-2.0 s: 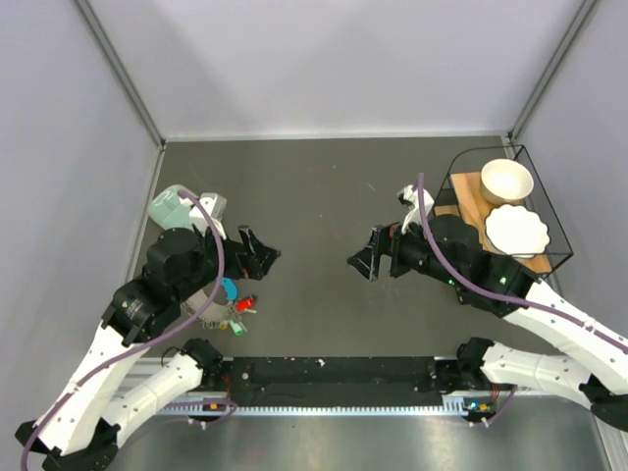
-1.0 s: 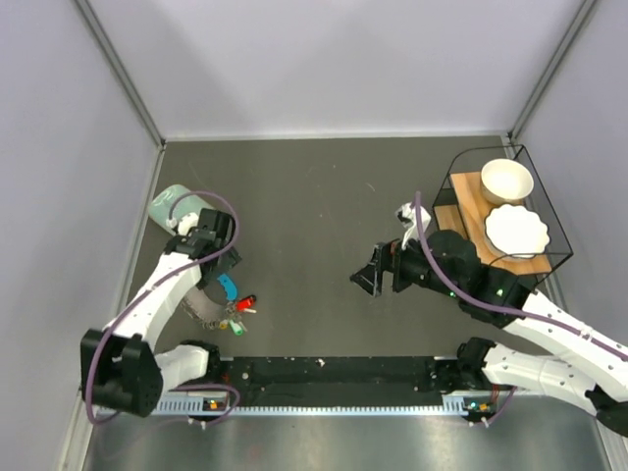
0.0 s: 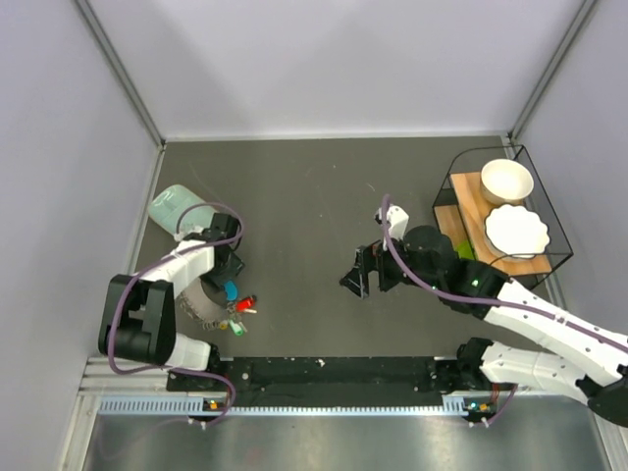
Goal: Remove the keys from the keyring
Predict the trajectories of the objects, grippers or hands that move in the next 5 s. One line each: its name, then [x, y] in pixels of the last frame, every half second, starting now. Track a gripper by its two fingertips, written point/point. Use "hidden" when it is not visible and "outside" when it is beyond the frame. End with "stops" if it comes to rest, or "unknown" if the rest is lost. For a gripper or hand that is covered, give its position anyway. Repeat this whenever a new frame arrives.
metal keyring plate with blue handle: [209, 300] [211, 301] [232, 296] [258, 286] [278, 276] [295, 253] [312, 212] [315, 218] [320, 217] [320, 215] [317, 207]
bunch of keys with coloured tags: [238, 314] [240, 315] [249, 321] [266, 317] [280, 312] [292, 300] [313, 265] [311, 273] [313, 265] [316, 275] [315, 256]
robot's left gripper: [220, 288]/[233, 275] [225, 286]/[230, 281] [250, 280]/[252, 279] [278, 279]/[281, 277] [291, 272]/[294, 271] [286, 266]/[308, 264] [274, 233]/[298, 241] [294, 238]/[307, 253] [307, 248]/[309, 251] [308, 248]/[308, 249] [307, 241]/[308, 241]
robot's right gripper: [340, 280]/[366, 265] [340, 274]/[370, 262] [326, 255]/[358, 250] [298, 242]/[318, 245] [286, 260]/[299, 262] [304, 247]/[304, 247] [328, 211]/[328, 211] [333, 222]/[333, 222] [341, 216]/[341, 216] [340, 216]/[340, 214] [342, 233]/[346, 213]

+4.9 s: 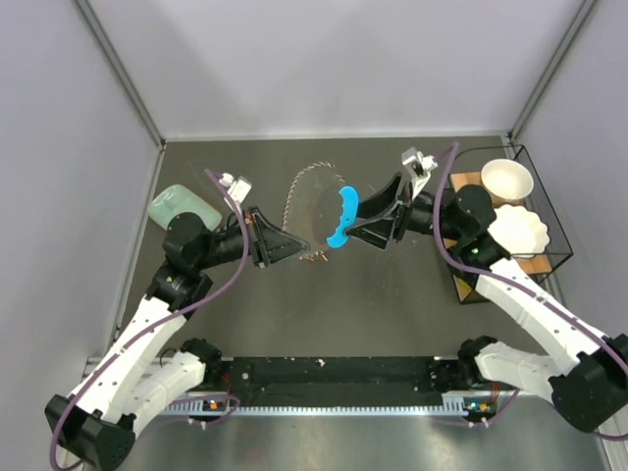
metal keyring plate with blue handle: [318, 209] [309, 197] [302, 191] [296, 187] [292, 186] [289, 185] stops
bunch of keys with coloured tags: [316, 256] [308, 255] [306, 253] [305, 247] [301, 247] [301, 242] [296, 243] [294, 244] [290, 250] stops
robot's left gripper: [308, 243]/[308, 243] [303, 234]/[303, 234] [296, 227]/[297, 228] [292, 224]/[293, 225] [289, 224]/[290, 225] stops
robot's right gripper: [344, 229]/[347, 211] [319, 258]/[325, 231] [302, 263]/[307, 246] [297, 267]/[306, 245] [295, 271]/[305, 245] [286, 279]/[295, 254] [281, 272]/[293, 249] [280, 268]/[293, 245] [279, 267]/[288, 248] [278, 277]/[285, 260] [274, 280]/[281, 265]

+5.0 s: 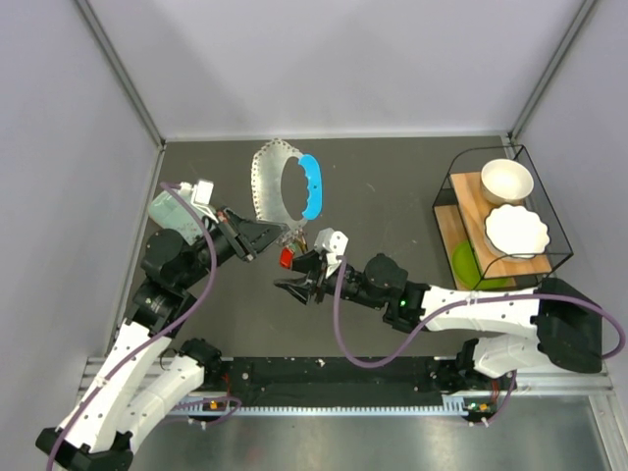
metal keyring plate with blue handle: [285, 186] [283, 184] [277, 183] [274, 184] [273, 184] [273, 184] [273, 184] [272, 184] [271, 186] [276, 195] [301, 253]
bunch of keys with coloured tags: [293, 253] [295, 246] [291, 247] [288, 248] [287, 249] [286, 244] [286, 242] [286, 242] [287, 246] [292, 246] [311, 251]
robot's left gripper: [285, 225]/[286, 225] [284, 222]/[285, 222] [280, 222]/[280, 222] [276, 224]/[277, 224] [276, 224]/[277, 224] [276, 224]/[276, 225] [275, 225]/[276, 225] [275, 225]/[276, 225] [272, 224]/[273, 224] [275, 228]/[276, 228] [265, 234]/[276, 234]
robot's right gripper: [274, 280]/[281, 265] [273, 281]/[280, 267] [275, 276]/[283, 262] [274, 280]/[282, 262] [266, 268]/[275, 249] [269, 259]/[280, 241] [270, 257]/[282, 240] [267, 257]/[278, 243] [283, 247]/[283, 247] [290, 248]/[290, 248] [314, 238]/[314, 238]

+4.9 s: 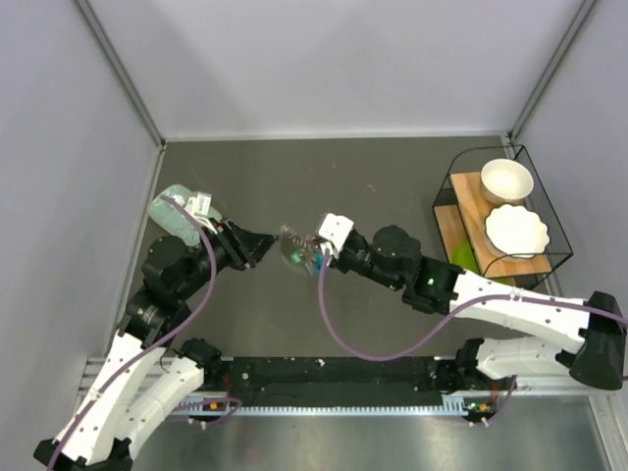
metal keyring plate with blue handle: [301, 251] [297, 261] [327, 287] [325, 288] [314, 280] [309, 272] [310, 269] [321, 274] [328, 279] [314, 280] [310, 287]
bunch of keys with coloured tags: [310, 250] [320, 259] [321, 270] [320, 274] [315, 262] [315, 254] [316, 251] [319, 255] [321, 258] [316, 258] [314, 260]
robot's left gripper: [267, 234]/[277, 234] [274, 238]/[285, 249] [296, 259]/[299, 278] [307, 264]/[309, 276] [306, 256]/[309, 269] [307, 252]/[311, 264] [306, 248]/[313, 260] [312, 242]/[319, 254] [319, 246]/[320, 248] [315, 247]/[315, 247] [310, 251]/[310, 251]
robot's right gripper: [311, 238]/[311, 238] [321, 256]/[321, 256] [319, 264]/[319, 264] [317, 259]/[317, 259] [318, 252]/[318, 252] [318, 244]/[318, 244] [321, 241]/[321, 241] [322, 245]/[322, 245] [323, 245]/[323, 245] [326, 245]/[326, 245] [325, 251]/[325, 251]

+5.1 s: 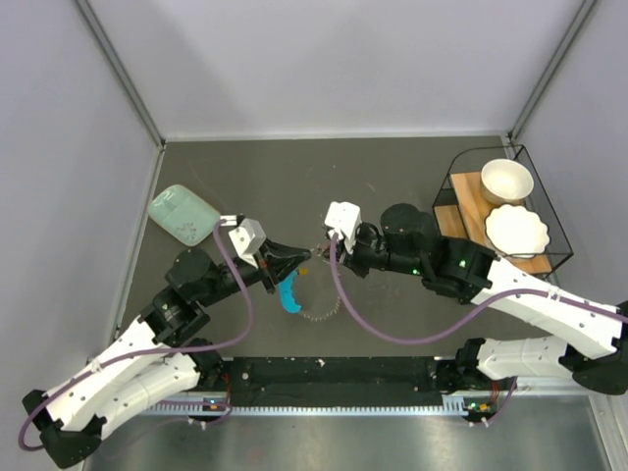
metal keyring plate with blue handle: [310, 288] [309, 287] [321, 277] [322, 279] [323, 284] [323, 288] [320, 287] [315, 289] stops
robot's left gripper: [309, 251]/[309, 251] [307, 248]/[310, 253] [312, 248]/[317, 257] [316, 253]/[319, 260] [314, 256]/[319, 267] [308, 263]/[312, 276] [314, 264]/[317, 275] [308, 261]/[311, 272] [300, 262]/[304, 272] [307, 265]/[310, 272] [311, 266]/[312, 269]
robot's right gripper: [324, 252]/[324, 252] [324, 252]/[324, 252] [325, 253]/[325, 253] [325, 256]/[325, 256] [328, 258]/[328, 258] [327, 259]/[327, 259] [325, 260]/[325, 260] [314, 263]/[314, 263] stops

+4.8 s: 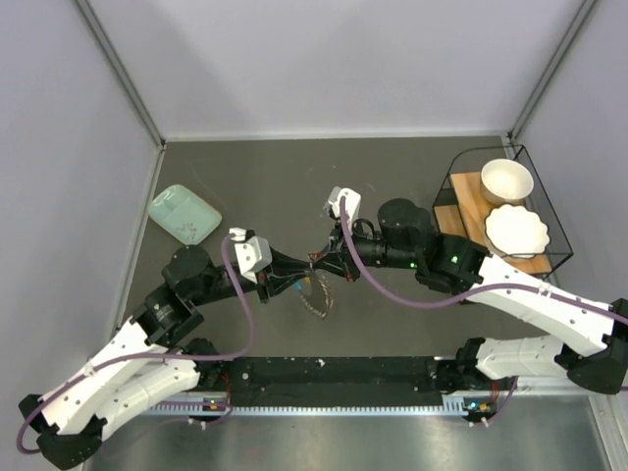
metal keyring plate with blue handle: [314, 291] [315, 289] [315, 287] [314, 286] [319, 278] [317, 278] [325, 292] [330, 324] [331, 339] [331, 342] [333, 346]
bunch of keys with coloured tags: [311, 268] [312, 268] [312, 267] [313, 265] [322, 265] [321, 265] [327, 278] [330, 310] [332, 326] [334, 328] [336, 331]
robot's left gripper: [310, 265]/[312, 270] [313, 266]/[314, 270] [316, 265]/[316, 265] [314, 262]/[314, 262] [315, 261]/[315, 261] [316, 261]/[316, 261] [307, 253]/[314, 266] [316, 280]/[316, 298] [332, 303]/[326, 319] [337, 314]/[331, 325] [340, 318]/[334, 329]
robot's right gripper: [312, 262]/[312, 262] [313, 261]/[313, 261] [315, 260]/[315, 260] [316, 260]/[316, 260] [320, 267]/[320, 267] [321, 265]/[321, 265] [325, 275]/[325, 275] [337, 308]/[337, 308] [339, 321]/[339, 321] stops

